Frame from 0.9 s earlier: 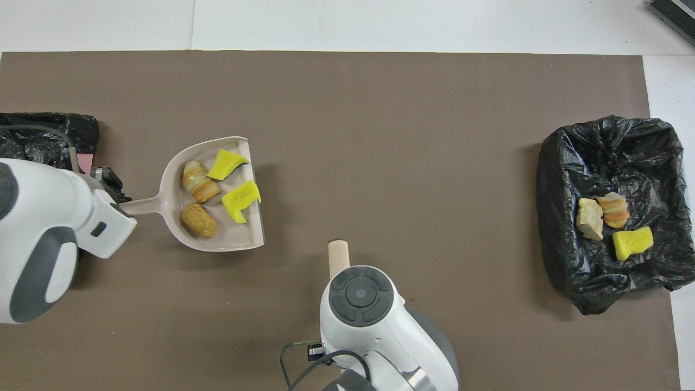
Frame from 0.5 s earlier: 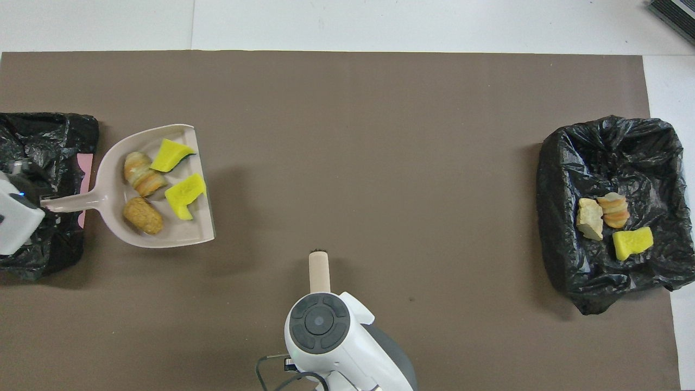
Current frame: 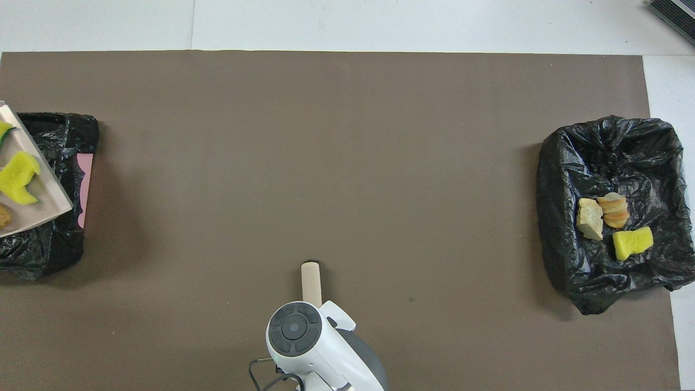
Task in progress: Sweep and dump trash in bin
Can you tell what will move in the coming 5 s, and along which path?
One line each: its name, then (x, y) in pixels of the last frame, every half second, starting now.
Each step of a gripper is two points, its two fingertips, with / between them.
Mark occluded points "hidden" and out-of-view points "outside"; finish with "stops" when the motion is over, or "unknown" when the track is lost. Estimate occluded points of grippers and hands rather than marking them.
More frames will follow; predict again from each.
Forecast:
beige dustpan: (15, 177) hidden hidden hidden hidden hidden hidden (109, 160) (229, 145) (297, 149) (316, 158)
yellow and green sponge piece: (2, 131) hidden hidden hidden (5, 176) (5, 176) (5, 176) hidden hidden (5, 176) (5, 176)
yellow sponge piece: (18, 177) hidden hidden hidden (3, 195) (3, 195) (3, 195) hidden hidden (3, 195) (3, 195)
robot's left gripper: outside outside outside outside outside outside outside (100, 215)/(84, 206) (244, 203)/(230, 200) (293, 208)/(279, 205) (310, 215)/(297, 213)
robot's right gripper: (323, 369)/(312, 370) (330, 357)/(293, 359) (345, 328)/(300, 330) (404, 279)/(353, 282) (485, 221)/(434, 228) (569, 185)/(513, 190) (640, 175)/(583, 179) (662, 171)/(605, 171) (658, 172)/(599, 174) (662, 179)/(602, 182) (655, 185)/(597, 188)

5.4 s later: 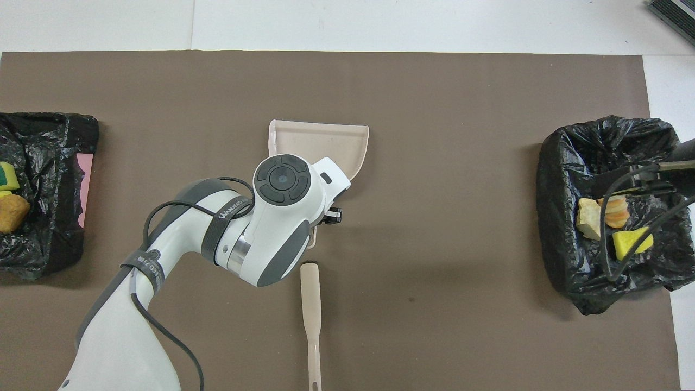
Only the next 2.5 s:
robot's left gripper: (317, 218)/(303, 217) (314, 211)/(278, 209) (242, 186)/(195, 181) (116, 195)/(59, 185) (35, 191)/outside (36, 178)/outside

